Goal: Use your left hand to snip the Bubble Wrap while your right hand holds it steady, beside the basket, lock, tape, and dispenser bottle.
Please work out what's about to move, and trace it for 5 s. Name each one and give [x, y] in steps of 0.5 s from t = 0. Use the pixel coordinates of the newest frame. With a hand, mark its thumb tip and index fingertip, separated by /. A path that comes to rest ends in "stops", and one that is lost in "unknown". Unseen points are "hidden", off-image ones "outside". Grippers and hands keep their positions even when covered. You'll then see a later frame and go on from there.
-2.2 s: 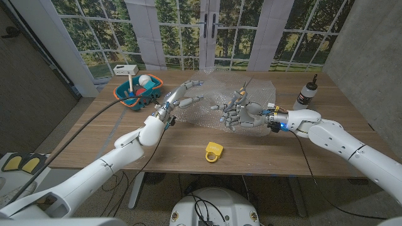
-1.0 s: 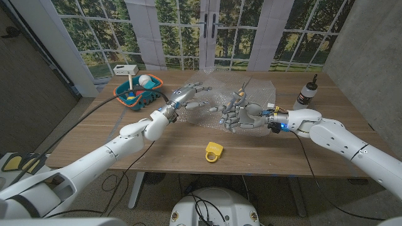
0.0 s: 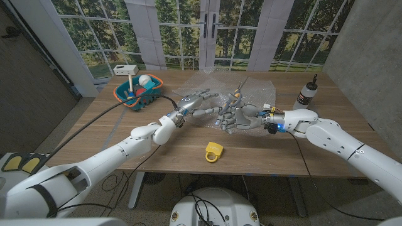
left: [210, 111]/[219, 95] [210, 112]/[218, 94] [209, 112]/[218, 93] [209, 113]/[218, 94] [211, 114]/[220, 96] [213, 111]/[219, 93] [213, 108]/[217, 91] [214, 107]/[219, 89] [216, 106]/[222, 89] stops

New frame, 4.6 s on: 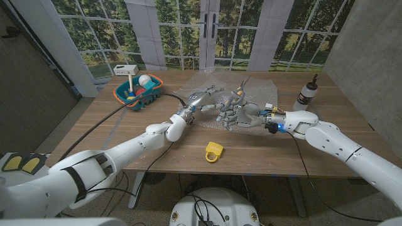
grey and orange scissors: [236, 97] [237, 97] [237, 97] [238, 97] [238, 97] [237, 97] [236, 99] [235, 100] [234, 102] [231, 105] [228, 110]
left: [217, 106]/[224, 89] [218, 106]/[225, 90] [218, 106]/[224, 92] [218, 106]/[225, 94] [218, 106]/[225, 95] [217, 104]/[223, 94] [216, 97]/[223, 90] [218, 94]/[225, 88] [220, 93]/[226, 87] stops
right: [232, 92]/[208, 107] [232, 92]/[209, 107] [233, 92]/[209, 107] [234, 92]/[210, 107] [234, 92]/[210, 107] [233, 93]/[209, 107] [232, 94]/[208, 109] [232, 96]/[207, 111] [230, 98]/[206, 114] [227, 102]/[203, 118] [223, 107]/[201, 123]

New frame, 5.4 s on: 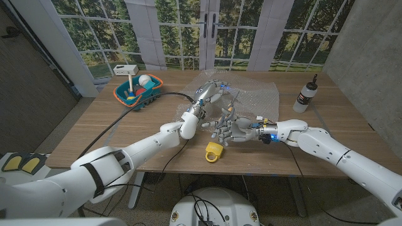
left: [222, 91]/[228, 83] [224, 91]/[230, 84] [225, 92]/[232, 85] [227, 92]/[233, 85] [226, 92]/[232, 85] [226, 92]/[232, 85] [226, 93]/[232, 86] [227, 93]/[232, 86] [227, 93]/[233, 86] [228, 95]/[234, 88] [228, 96]/[235, 90]

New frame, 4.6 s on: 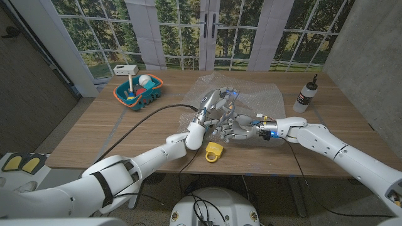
left: [228, 96]/[234, 89] [229, 97]/[235, 90] [230, 98]/[237, 91] [231, 101]/[237, 92] [231, 104]/[236, 93] [230, 105]/[235, 93] [229, 106]/[234, 94] [227, 106]/[232, 94] [223, 104]/[229, 95] stops

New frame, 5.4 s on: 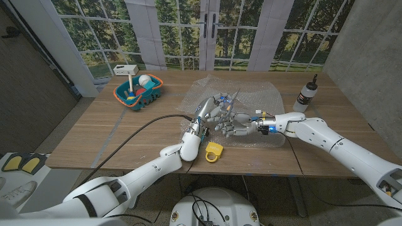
clear bubble wrap sheet: [231, 111] [235, 109] [239, 106] [238, 109] [237, 111] [236, 112] [235, 112] [234, 113] [233, 116] stops
robot's right hand: [214, 117] [213, 118] [212, 125] [212, 126] [212, 126] [213, 126] [212, 126] [212, 125] [211, 122] [216, 123] [214, 125]

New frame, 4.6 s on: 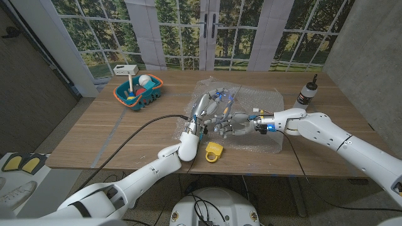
left: [219, 99]/[224, 90] [220, 97]/[225, 87] [221, 95]/[227, 85] [224, 95]/[229, 85] [229, 97]/[232, 85] [231, 100]/[236, 87] [232, 103]/[237, 89] [231, 101]/[237, 90] [231, 99]/[236, 90] [234, 100]/[239, 86] [234, 103]/[240, 88]

